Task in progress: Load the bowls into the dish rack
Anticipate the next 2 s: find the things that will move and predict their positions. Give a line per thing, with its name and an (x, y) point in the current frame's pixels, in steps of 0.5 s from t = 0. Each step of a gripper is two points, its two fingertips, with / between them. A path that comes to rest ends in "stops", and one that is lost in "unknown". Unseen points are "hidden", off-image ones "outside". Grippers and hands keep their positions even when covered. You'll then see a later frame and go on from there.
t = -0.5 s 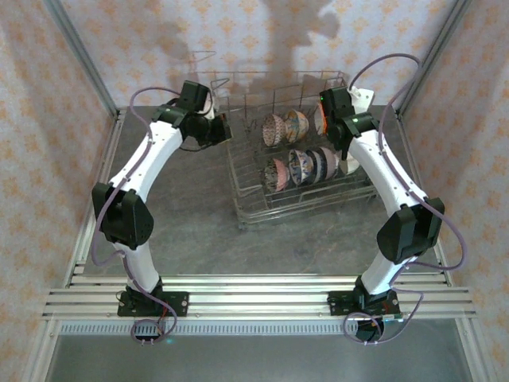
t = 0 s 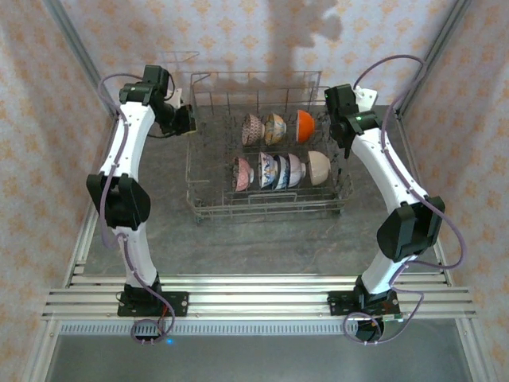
robot's left gripper: (193, 130)/(193, 130) (175, 116)/(195, 110) (126, 162)/(156, 151) (149, 183)/(177, 179) (145, 179)/(173, 174)
robot's right gripper: (350, 121)/(376, 128) (368, 129)/(393, 139) (383, 181)/(408, 197) (358, 177)/(384, 188) (352, 177)/(378, 186)

